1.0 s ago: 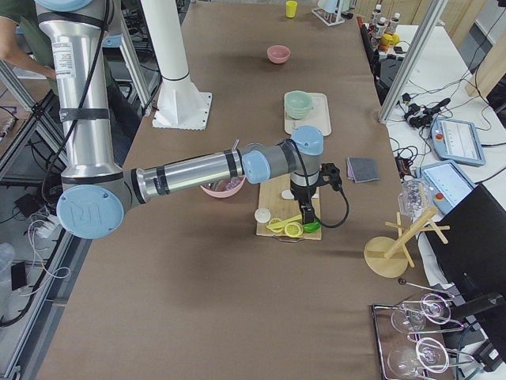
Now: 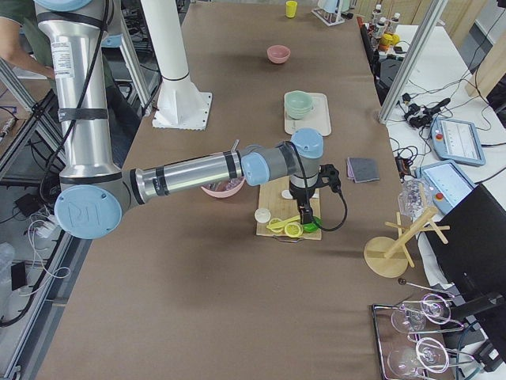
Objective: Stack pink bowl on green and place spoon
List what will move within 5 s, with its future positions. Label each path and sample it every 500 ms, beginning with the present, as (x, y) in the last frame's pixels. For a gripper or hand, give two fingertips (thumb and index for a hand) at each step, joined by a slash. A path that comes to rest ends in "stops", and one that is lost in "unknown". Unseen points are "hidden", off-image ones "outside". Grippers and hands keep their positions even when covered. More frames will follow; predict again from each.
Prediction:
small pink bowl: (278, 54) (278, 54) (278, 54) (278, 54) (278, 54) (278, 54) (278, 54) (284, 56) (292, 58) (297, 66) (300, 78)
right gripper: (307, 224)/(307, 221) (307, 223)/(307, 220) (308, 222)/(308, 219) (312, 215)/(312, 212) (315, 208)/(315, 205) (316, 200)/(316, 197) (317, 192)/(317, 189) (318, 191)/(318, 188) (318, 193)/(318, 189) (315, 197)/(315, 192) (309, 201)/(310, 197)
left gripper: outside outside outside outside (292, 13)/(292, 11) (286, 29)/(286, 27) (279, 45)/(279, 42) (283, 51)/(283, 48) (291, 53)/(291, 50) (296, 60)/(296, 57) (298, 72)/(298, 69)
human hand: (70, 70)/(74, 74) (70, 70)/(75, 74) (72, 70)/(76, 74) (76, 70)/(80, 74) (79, 70)/(83, 74) stops

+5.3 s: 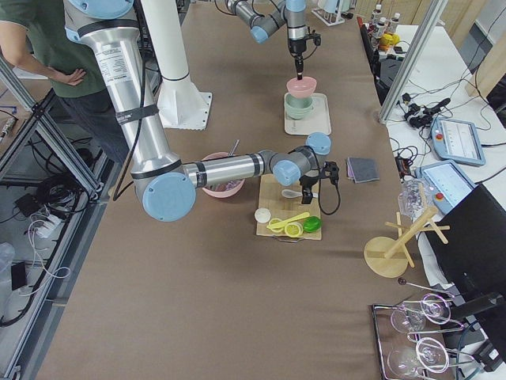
small pink bowl: (301, 86) (301, 90) (301, 93) stops
white spoon: (299, 193) (304, 177) (308, 160) (313, 143) (304, 102) hidden hidden hidden (297, 106) stops
right gripper: (306, 204)/(307, 199) (310, 186)/(311, 181) (314, 167)/(315, 163) (319, 148)/(319, 145) (313, 107)/(313, 104) (314, 113)/(314, 110) (316, 123)/(316, 120) (318, 146)/(319, 142) (323, 221)/(323, 217) (324, 256)/(324, 252) (322, 258)/(322, 254)
left gripper: (300, 80)/(300, 77) (297, 73)/(297, 70) (294, 66)/(294, 63) (292, 59)/(292, 56) (287, 44)/(287, 41) (288, 42)/(288, 39) (288, 41)/(288, 38) (288, 38)/(288, 35) (288, 25)/(288, 22) (287, 18)/(287, 16) (286, 16)/(286, 14)

